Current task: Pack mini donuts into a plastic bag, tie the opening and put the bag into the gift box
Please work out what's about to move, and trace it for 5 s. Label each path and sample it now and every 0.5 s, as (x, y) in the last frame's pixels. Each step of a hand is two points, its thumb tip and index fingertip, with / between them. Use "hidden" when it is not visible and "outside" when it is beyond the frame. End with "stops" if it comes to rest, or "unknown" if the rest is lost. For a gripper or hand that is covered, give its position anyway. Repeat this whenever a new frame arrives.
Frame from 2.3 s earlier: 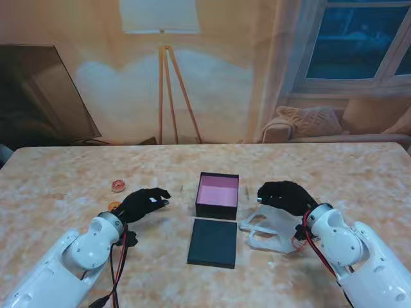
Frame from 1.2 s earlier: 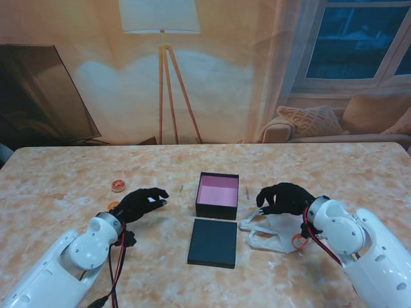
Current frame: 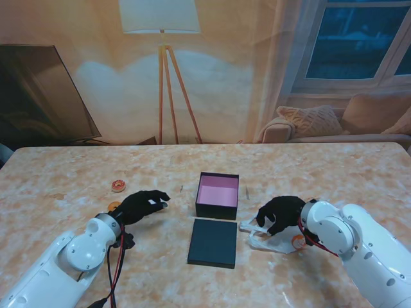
white plastic bag with orange logo: (277, 228) (277, 227) (277, 226) (276, 225) (274, 225) (275, 225) (275, 223) (275, 223) (275, 222) (276, 221) (277, 215)
right robot hand: (268, 234)/(261, 225) (268, 235)/(261, 225) (265, 234)/(263, 224) (261, 231)/(260, 222) (259, 230)/(256, 222) (261, 234)/(258, 225) (261, 227)/(254, 217) (259, 227)/(255, 213) (252, 220)/(255, 208) (256, 215)/(260, 204) (262, 203)/(265, 192)

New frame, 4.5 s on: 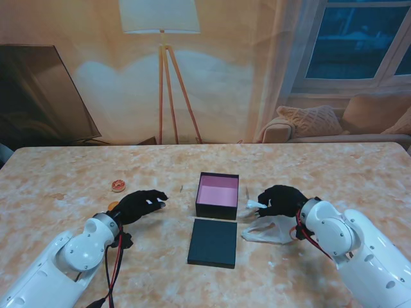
white plastic bag with orange logo: (276, 221) (277, 215) (279, 208) (280, 202) (278, 201) (275, 199) (274, 198) (273, 196) (273, 193) (271, 195) (269, 198)
left robot hand: (164, 205)/(167, 198) (169, 206)/(172, 200) (173, 206)/(176, 201) (177, 207)/(180, 202) (203, 199)/(210, 194) (230, 191)/(240, 186) (248, 186)/(258, 182) (253, 194)/(263, 189) (256, 202)/(267, 197) stops
right robot hand: (256, 214)/(261, 203) (262, 202)/(266, 191) (268, 190)/(271, 179) (273, 178)/(275, 167) (272, 176)/(275, 164) (272, 173)/(274, 161) (271, 171)/(275, 159) (270, 169)/(274, 158) (269, 167)/(274, 156) (267, 169)/(269, 158) (264, 173)/(264, 160)

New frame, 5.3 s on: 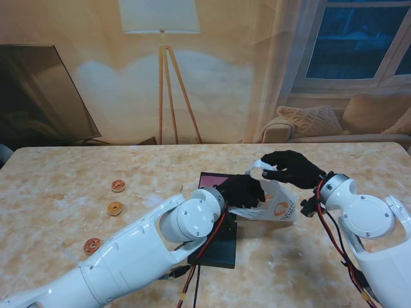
white plastic bag with orange logo: (268, 198) (267, 196) (266, 198) (267, 198) (269, 200) (271, 206) (267, 205) (264, 200) (260, 199) stops
left robot hand: (257, 205)/(265, 201) (259, 207)/(263, 196) (259, 205)/(261, 197) (259, 205)/(260, 196) (263, 209)/(263, 192) (263, 216)/(265, 196) (260, 209)/(261, 202) (256, 205)/(258, 196) (238, 199)/(243, 186) (186, 193)/(194, 178) (136, 193)/(145, 177)
right robot hand: (263, 175)/(262, 160) (263, 175)/(262, 160) (262, 176)/(260, 160) (261, 176)/(259, 160) (260, 177)/(257, 161) (261, 177)/(258, 161) (264, 173)/(262, 158) (265, 167)/(268, 156) stops

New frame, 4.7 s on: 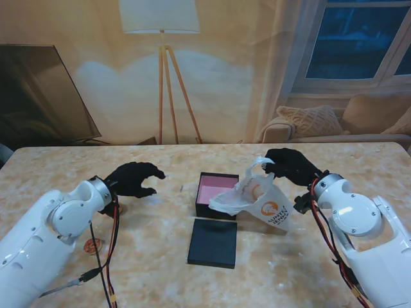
mini donut with red icing: hidden (118, 185) (118, 185) (118, 185) (117, 186) (113, 188) (112, 186) (127, 183) (174, 184) (217, 187) (239, 189)
left robot hand: (155, 192)/(164, 177) (119, 194)/(128, 178) (112, 196)/(125, 181) (114, 193)/(126, 181) (115, 192)/(125, 183) (114, 193)/(120, 185) (114, 189)/(118, 182) (129, 184)/(134, 177) (174, 184)/(180, 177) (218, 186)/(223, 179) (239, 188)/(244, 180)

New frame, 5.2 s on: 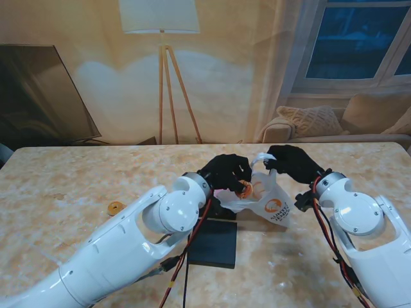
white plastic bag with orange logo: (260, 196) (261, 196) (263, 200) (267, 201) stops
left robot hand: (244, 189)/(249, 181) (245, 189)/(249, 182) (248, 189)/(250, 182) (252, 188)/(253, 180) (241, 188)/(242, 181) (197, 187)/(200, 178) (158, 188)/(164, 178) (131, 199)/(141, 186) (114, 207)/(127, 193) (111, 211)/(122, 199) (109, 214)/(117, 204)

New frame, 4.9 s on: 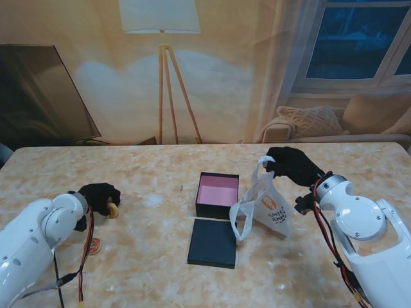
mini donut with yellow icing: (111, 210) (111, 213) (144, 207) (199, 202) (234, 196) (246, 194) (249, 194) (251, 194) (252, 195) (256, 198) (255, 199)
left robot hand: (109, 214)/(118, 203) (110, 216)/(116, 207) (144, 211)/(149, 201) (199, 206)/(203, 195) (235, 199)/(236, 189) (247, 198)/(247, 187) (250, 198)/(250, 187) (252, 198)/(251, 187) (252, 199)/(251, 188) (255, 202)/(255, 190) (255, 204)/(256, 193)
right robot hand: (264, 165)/(267, 155) (264, 165)/(267, 155) (263, 165)/(267, 155) (263, 166)/(267, 155) (264, 165)/(267, 155) (264, 165)/(267, 155) (263, 167)/(264, 157) (262, 169)/(259, 159) (260, 170)/(256, 159) (257, 170)/(253, 157) (256, 168)/(250, 155)

